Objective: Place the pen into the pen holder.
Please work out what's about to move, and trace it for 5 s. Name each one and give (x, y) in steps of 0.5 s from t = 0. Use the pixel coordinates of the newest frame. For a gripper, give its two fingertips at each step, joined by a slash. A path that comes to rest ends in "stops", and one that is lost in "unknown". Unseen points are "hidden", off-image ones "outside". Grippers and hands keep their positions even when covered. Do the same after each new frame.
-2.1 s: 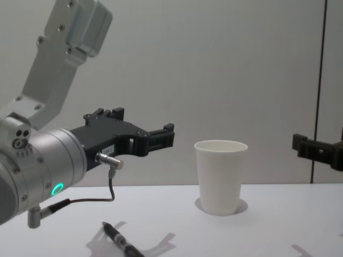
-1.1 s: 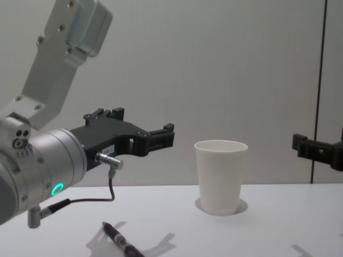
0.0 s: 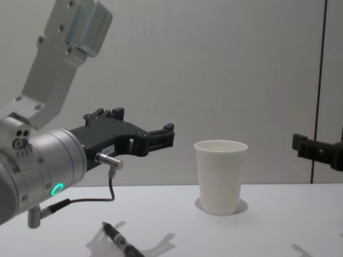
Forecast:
right gripper: (297, 141)/(342, 130) (307, 147)/(342, 136) (325, 159)/(342, 149) (330, 175)/(342, 167) (329, 189)/(342, 182) (334, 197)/(342, 190) outside outside outside outside outside

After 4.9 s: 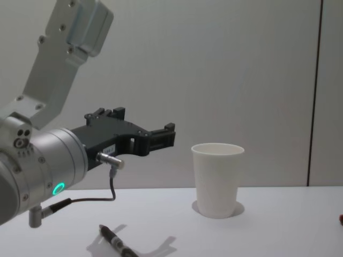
black marker with red ends: (341, 220) (341, 220) (342, 220) hidden hidden (340, 221) (340, 221) (340, 211) (339, 187) (334, 145) (317, 95)

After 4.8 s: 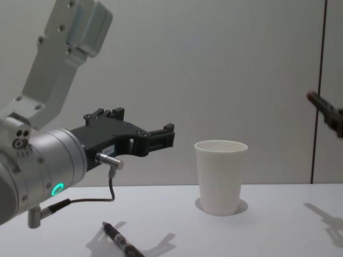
black marker with red ends: (329, 113) (298, 69) (260, 62) (233, 83) (223, 94) (218, 97) (221, 104) (224, 102) (225, 98) (222, 103) (219, 107)
right gripper: (329, 117)/(341, 113) (290, 66)/(303, 61) (250, 56)/(263, 51) (223, 77)/(235, 72) (213, 88)/(225, 83) (207, 92)/(219, 87) (212, 98)/(223, 93) (214, 95)/(226, 91) (215, 92)/(227, 87) (213, 97)/(225, 92) (210, 101)/(221, 96)

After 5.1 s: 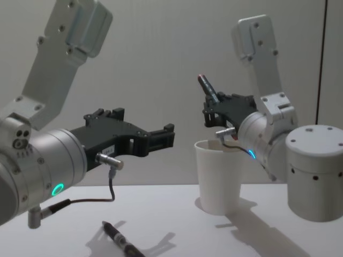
black marker with red ends: (218, 108) (217, 108) (213, 156) (201, 157) stops
white paper cup: (220, 177) (220, 177) (215, 176) stops
left gripper: (119, 114)/(169, 130) (119, 114)/(169, 130) (119, 114)/(169, 130) (119, 114)/(169, 130) (119, 114)/(169, 130) (119, 114)/(169, 130) (119, 114)/(169, 130) (119, 126)/(170, 141) (120, 144)/(170, 157) (120, 183)/(170, 193) (99, 200)/(151, 207)
right gripper: (209, 101)/(221, 97) (208, 102)/(220, 98) (202, 104)/(225, 96) (193, 106)/(233, 94) (196, 102)/(237, 89) (247, 76)/(292, 63) (293, 69)/(338, 56) (302, 66)/(341, 54) (309, 64)/(342, 52) stops

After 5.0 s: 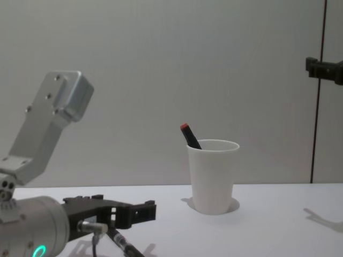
left gripper: (99, 200)/(151, 207) (93, 216)/(146, 223) (95, 220)/(147, 230) (97, 225)/(148, 237) (99, 230)/(150, 244) (102, 230)/(149, 243) (105, 231)/(147, 242) (114, 233)/(137, 240) (119, 235)/(129, 238) stops

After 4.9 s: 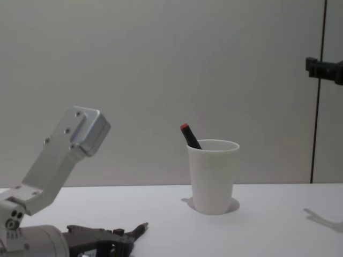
black ballpoint pen: (126, 239) (125, 235) (120, 212) (117, 176) (117, 122) (116, 66) (107, 18) hidden hidden hidden hidden
left gripper: (119, 235)/(129, 238) (118, 229)/(128, 233) (113, 207)/(123, 211) (110, 171)/(121, 176) (110, 115)/(122, 121) (109, 58)/(122, 64) (101, 9)/(114, 13) (98, 0)/(110, 1) stops
right gripper: (310, 64)/(342, 51) (310, 64)/(342, 51) (310, 64)/(342, 51) (305, 62)/(340, 52) (293, 58)/(331, 52) (276, 54)/(317, 53) (240, 47)/(273, 61) (224, 31)/(253, 54) (199, 19)/(227, 36) (170, 9)/(197, 16) (132, 0)/(159, 0)

